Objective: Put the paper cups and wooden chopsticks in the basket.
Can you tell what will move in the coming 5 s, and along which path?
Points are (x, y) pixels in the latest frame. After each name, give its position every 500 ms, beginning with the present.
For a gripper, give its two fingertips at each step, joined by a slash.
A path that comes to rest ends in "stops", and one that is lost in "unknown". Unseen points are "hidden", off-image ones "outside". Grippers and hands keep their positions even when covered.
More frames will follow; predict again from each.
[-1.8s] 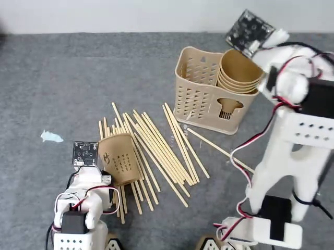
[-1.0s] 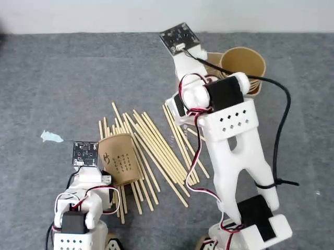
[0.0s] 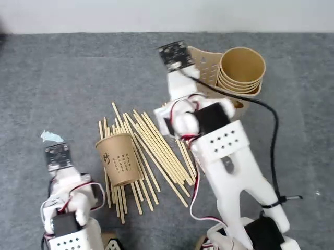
brown paper cup with lettering: (119, 159) (119, 159) (119, 159) hidden hidden hidden hidden (140, 102) (210, 44) (234, 35) (243, 40)
left gripper: (75, 180)/(79, 179) (67, 183)/(71, 182) (56, 188)/(60, 186) stops
right gripper: (168, 121)/(196, 109) (140, 141)/(164, 128) (114, 162)/(137, 146) (113, 171)/(137, 153) (115, 170)/(136, 154) (116, 170)/(135, 156) (116, 165)/(135, 151) (133, 129)/(156, 115) (193, 66)/(227, 58) (212, 53)/(254, 49) (219, 53)/(267, 54)

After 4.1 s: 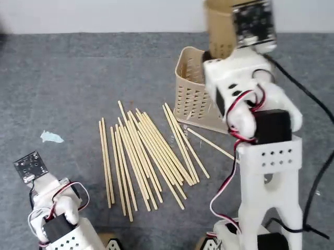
brown paper cup with lettering: (227, 30) (236, 36) (245, 41) (254, 47) (250, 54) (246, 61) (243, 67) stops
right gripper: (207, 52)/(243, 46) (214, 53)/(256, 50) (221, 53)/(270, 55) (228, 54)/(283, 59) (232, 68)/(289, 71) (236, 81)/(295, 84) (243, 91)/(304, 94) (205, 133)/(245, 125) (170, 154)/(196, 141) (157, 155)/(175, 145) (157, 152)/(167, 147)

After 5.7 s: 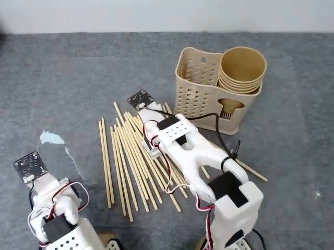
bundle of wooden chopsticks: (158, 151) (153, 135) (137, 112) (124, 90) (121, 74) (175, 29) (204, 29) (197, 55) (192, 76) stops
wooden chopstick: (162, 160) (161, 150) (180, 175) (194, 196) (194, 196) (194, 196) (194, 196) (194, 196) (194, 196) (194, 196) hidden
right gripper: (156, 152)/(162, 148) (150, 136)/(157, 133) (133, 114)/(140, 111) (119, 93)/(126, 90) (113, 73)/(121, 69) (164, 12)/(173, 9) (197, 7)/(206, 7) (195, 33)/(212, 32) (185, 53)/(211, 49) (165, 86)/(189, 77) (152, 116)/(173, 107)

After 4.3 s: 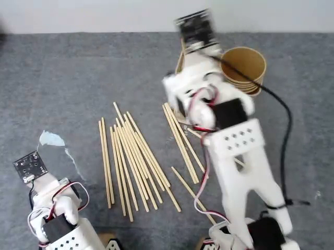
left gripper: (56, 188)/(60, 186) (56, 188)/(60, 186) (56, 188)/(60, 186) (58, 185)/(62, 183) (63, 176)/(67, 174) (67, 167)/(72, 166) (75, 166)/(79, 165) (82, 165)/(86, 164) stops
right gripper: (170, 74)/(196, 65) (157, 104)/(180, 95) (144, 134)/(164, 124) (137, 152)/(155, 142) (139, 153)/(156, 142) (140, 153)/(158, 143) (143, 153)/(162, 142) (146, 153)/(166, 141) (144, 152)/(164, 138) (140, 143)/(160, 128) (140, 132)/(159, 118)

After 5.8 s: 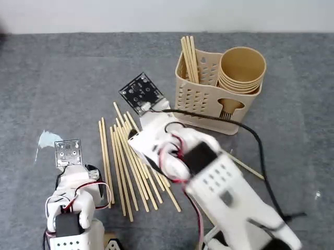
wooden chopstick: (149, 149) (148, 150) (148, 151) (147, 151) (148, 141) (157, 103) (166, 65) (204, 23) (205, 35) hidden hidden
right gripper: (131, 131)/(149, 119) (136, 138)/(149, 130) (140, 146)/(148, 140) (144, 151)/(148, 149) (146, 142)/(149, 140) (154, 104)/(159, 101) (162, 66)/(168, 63) (200, 21)/(207, 20) (202, 40)/(208, 40) (202, 52)/(222, 49) (177, 97)/(199, 90)

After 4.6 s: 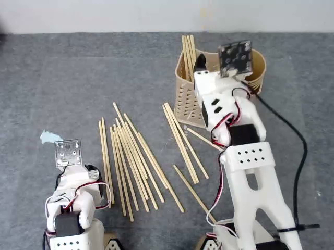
wooden chopstick: (161, 172) (161, 172) (161, 172) (161, 173) (158, 175) (156, 177) (163, 173) (171, 166) (185, 161) (194, 158) (197, 157)
wooden chopstick: (146, 151) (146, 151) (146, 151) (145, 151) (143, 152) (143, 151) (147, 155) (148, 162) stops
left gripper: (83, 167)/(88, 166) (83, 167)/(88, 166) (83, 167)/(88, 166) (83, 167)/(88, 166) (83, 167)/(88, 166) (83, 167)/(88, 166) (84, 165)/(88, 165) (80, 156)/(85, 156) (76, 142)/(83, 143) (86, 143)/(100, 144) (92, 148)/(108, 150)
right gripper: (202, 54)/(225, 50) (171, 108)/(192, 99) (149, 149)/(167, 138) (142, 161)/(157, 152) (141, 161)/(150, 156) (144, 158)/(148, 155) (150, 155)/(154, 152) (163, 153)/(167, 151) (178, 148)/(183, 147) (189, 145)/(194, 144) (192, 144)/(197, 142)

